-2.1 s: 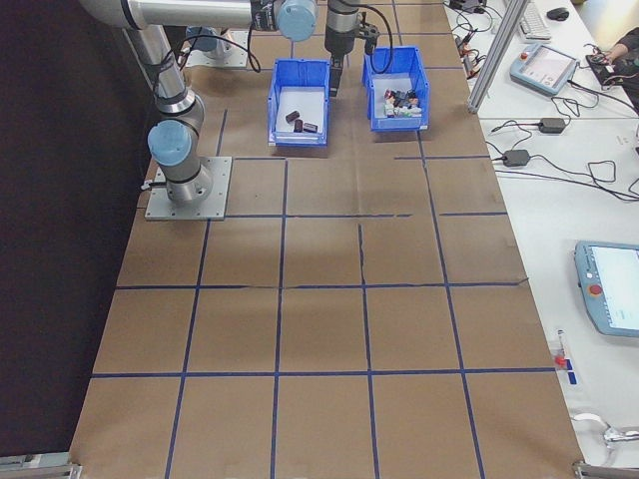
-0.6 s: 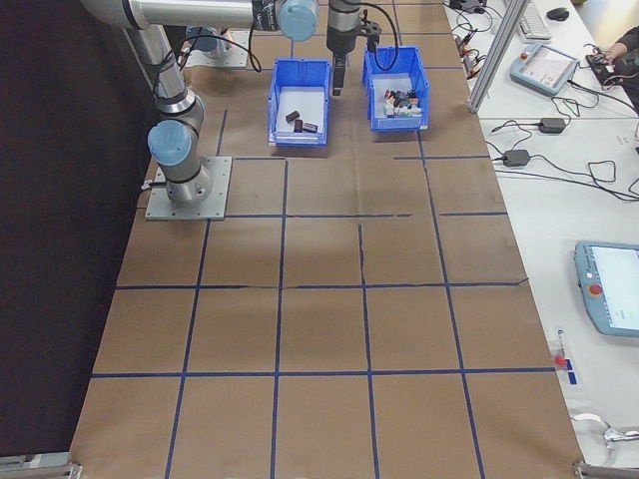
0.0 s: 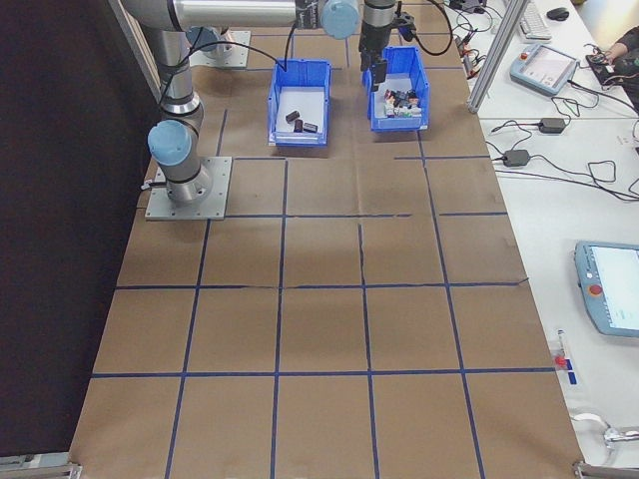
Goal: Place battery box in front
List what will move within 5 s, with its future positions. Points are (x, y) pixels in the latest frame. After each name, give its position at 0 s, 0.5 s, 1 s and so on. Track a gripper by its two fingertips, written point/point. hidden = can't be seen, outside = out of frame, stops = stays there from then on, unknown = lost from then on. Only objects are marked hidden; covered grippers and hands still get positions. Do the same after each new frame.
blue bin with dark batteries: (300, 103) (300, 103) (300, 103) (300, 103) (300, 103) (300, 103) (300, 103) (300, 103) (301, 104) (303, 105) (322, 86)
blue bin with colorful buttons: (396, 89) (396, 89) (396, 89) (396, 89) (396, 89) (398, 88) (405, 83) (411, 79) (428, 95) (447, 114) (422, 138)
robot's left gripper: outside outside (304, 5)/(323, 16) (279, 27)/(302, 36) (274, 51)/(299, 57) (269, 70)/(293, 74) (265, 76)/(289, 80) (269, 85)/(293, 86) (271, 91)/(288, 92) (282, 97)/(282, 97) (294, 85)/(294, 85)
robot's right gripper: (365, 71)/(374, 91) (388, 55)/(408, 70) (371, 48)/(396, 56) (359, 52)/(384, 55) (357, 63)/(381, 63) (364, 77)/(374, 77) (371, 78)/(371, 78) (383, 68)/(383, 68) (403, 74)/(403, 74) (414, 96)/(414, 96) (398, 126)/(398, 126)

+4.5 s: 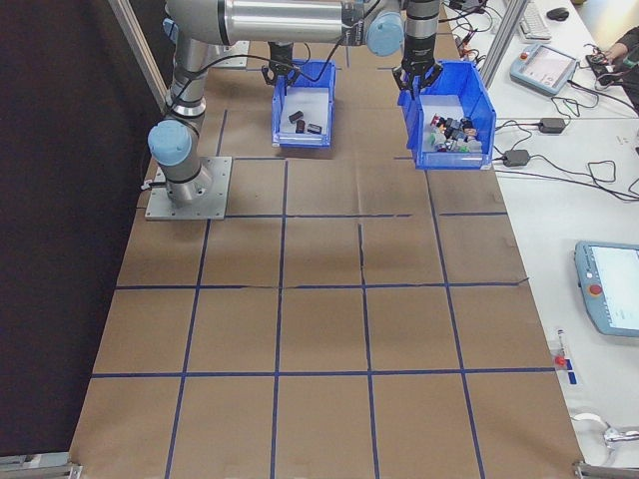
blue bin with dark batteries: (304, 105) (324, 85) (345, 65) (374, 59) (390, 68) (399, 84) (400, 90) (399, 94) stops
blue bin with colorful buttons: (448, 116) (420, 140) (392, 162) (378, 161) (369, 160) (362, 160) (349, 153) (334, 145) (320, 136) (309, 125) (306, 118)
robot's left gripper: (282, 97)/(282, 97) (295, 82)/(295, 82) (318, 58)/(318, 58) (349, 50)/(349, 50) (366, 64)/(367, 64) (372, 81)/(375, 81) (361, 85)/(384, 84) (361, 79)/(382, 77) (359, 54)/(382, 52) (339, 14)/(358, 22) outside
robot's right gripper: (414, 98)/(414, 98) (395, 128)/(395, 128) (358, 145)/(358, 145) (339, 147)/(339, 147) (336, 146)/(336, 146) (329, 146)/(329, 146) (308, 143)/(308, 143) (300, 138)/(300, 138) (291, 123)/(291, 123) (281, 112)/(281, 112) (280, 101)/(280, 101)

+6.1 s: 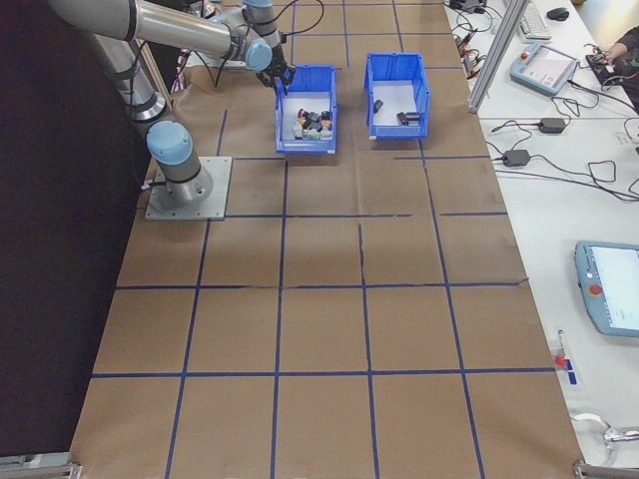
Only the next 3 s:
robot's right gripper: (270, 94)/(294, 91) (272, 89)/(297, 86) (284, 87)/(309, 87) (301, 82)/(320, 95) (325, 77)/(332, 98) (346, 74)/(343, 95) (347, 74)/(343, 94)

